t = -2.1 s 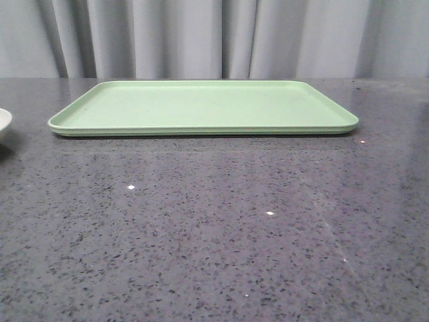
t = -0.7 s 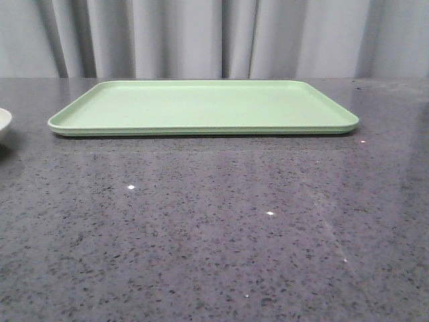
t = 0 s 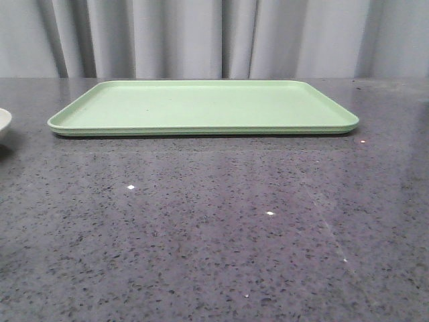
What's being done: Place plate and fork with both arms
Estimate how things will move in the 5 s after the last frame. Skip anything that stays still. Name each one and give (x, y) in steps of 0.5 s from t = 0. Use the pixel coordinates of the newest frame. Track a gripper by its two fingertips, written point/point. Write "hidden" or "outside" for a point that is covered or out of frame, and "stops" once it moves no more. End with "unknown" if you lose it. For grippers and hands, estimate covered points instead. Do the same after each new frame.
pale pink plate: (4, 121) (4, 121) (4, 121) (4, 121) (4, 121) (4, 121) (4, 121) (4, 121) (5, 120) (7, 117) (10, 114)

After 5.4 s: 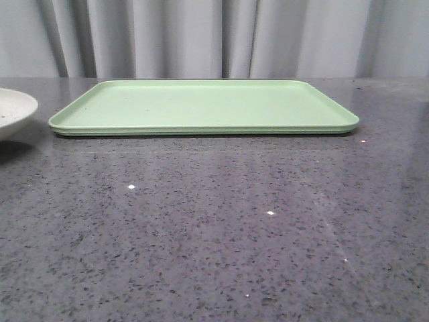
pale pink plate: (12, 112) (16, 44) (35, 32) (88, 35) (159, 45) (198, 67) (200, 87) (201, 96) (201, 98) stops
yellow fork: hidden (2, 39) (46, 22) (118, 25) (189, 39) (221, 63) (221, 85) (221, 94) (221, 96) stops
light blue spoon: hidden hidden (9, 27) (83, 29) (157, 40) (191, 63) (193, 84) (193, 94) (193, 96) stops
robot's left gripper: outside outside outside (26, 49)/(27, 47) (108, 53)/(110, 52) (148, 85)/(150, 84) (147, 91)/(149, 90) (148, 106)/(150, 105) (147, 106)/(149, 105) (146, 106)/(148, 105) (140, 109)/(158, 97)

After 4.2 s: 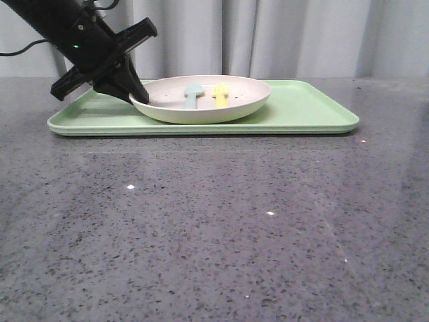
robot's left gripper: (147, 106)/(148, 105) (142, 109)/(152, 102) (140, 107)/(159, 95) (118, 89)/(137, 76) (55, 13)/(78, 3) outside outside outside outside outside outside
robot's right gripper: outside outside outside outside outside outside outside outside outside outside (237, 25)/(278, 35)

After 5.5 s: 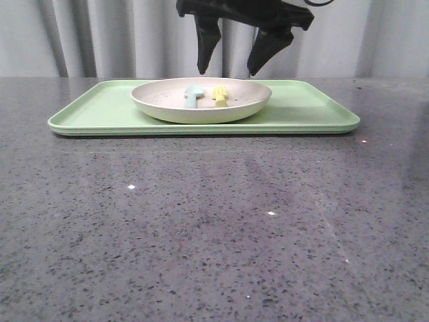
yellow fork: (221, 98) (221, 98) (221, 98) (221, 97) (225, 98) (227, 96) (260, 79) (301, 58) (307, 78) (302, 83) (293, 89)
robot's right gripper: (219, 75)/(258, 79) (218, 104)/(257, 107) (221, 111)/(259, 111) (221, 114)/(259, 114) (231, 115)/(251, 115) (237, 114)/(243, 115) (240, 83)/(246, 83) (310, 59)/(316, 60) (318, 98)/(323, 100) (310, 97)/(315, 99) (300, 103)/(306, 105)

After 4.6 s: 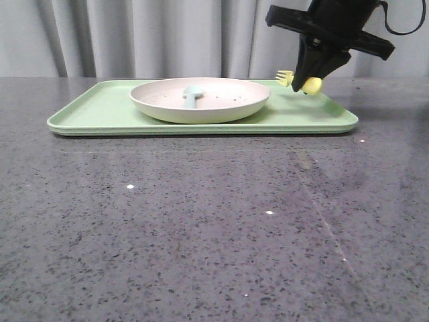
yellow fork: (301, 82) (291, 91) (294, 97) (296, 103) (299, 109) stops
robot's right gripper: (310, 97)/(315, 99) (300, 104)/(305, 106) (302, 108)/(308, 110) (298, 107)/(313, 112) (311, 96)/(330, 99) (390, 18)/(412, 18) outside outside outside outside outside

